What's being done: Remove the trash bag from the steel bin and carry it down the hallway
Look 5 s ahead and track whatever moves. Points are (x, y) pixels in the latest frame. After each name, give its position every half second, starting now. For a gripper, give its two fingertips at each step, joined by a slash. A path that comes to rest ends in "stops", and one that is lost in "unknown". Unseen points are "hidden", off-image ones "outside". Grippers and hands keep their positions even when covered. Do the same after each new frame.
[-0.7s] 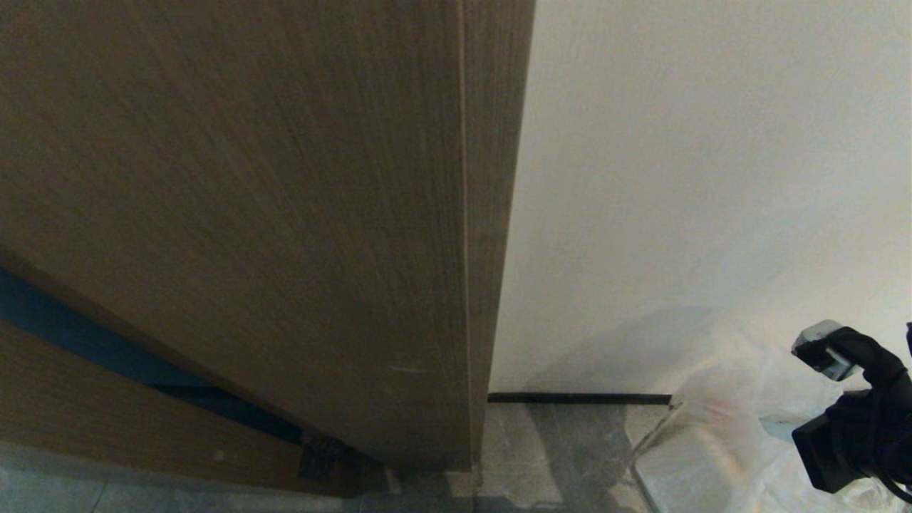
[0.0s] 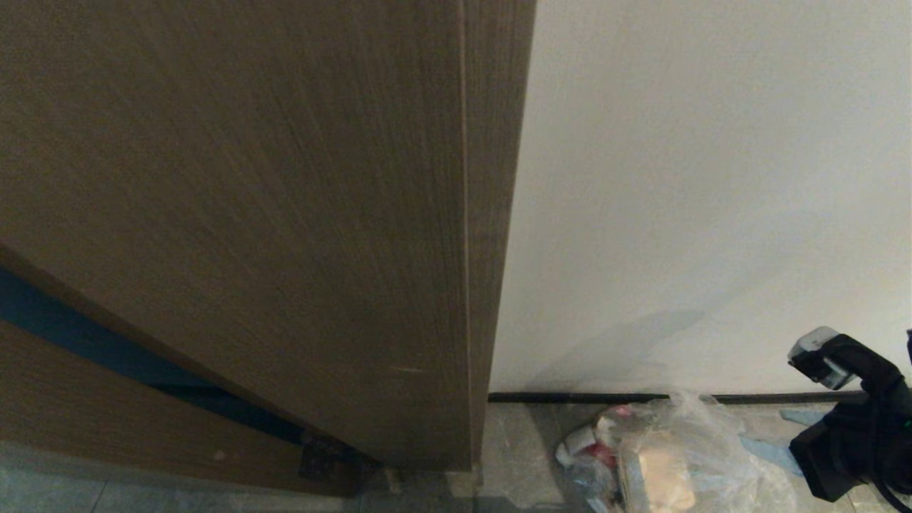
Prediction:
translucent plastic trash bag: (678, 465) (673, 465) (668, 465) (667, 465) (667, 465) (667, 465) (665, 467) (663, 469) (661, 472) (656, 478) (651, 485)
robot's right gripper: (739, 437)/(777, 410) (761, 427)/(809, 400) (839, 394)/(841, 394) outside outside stops

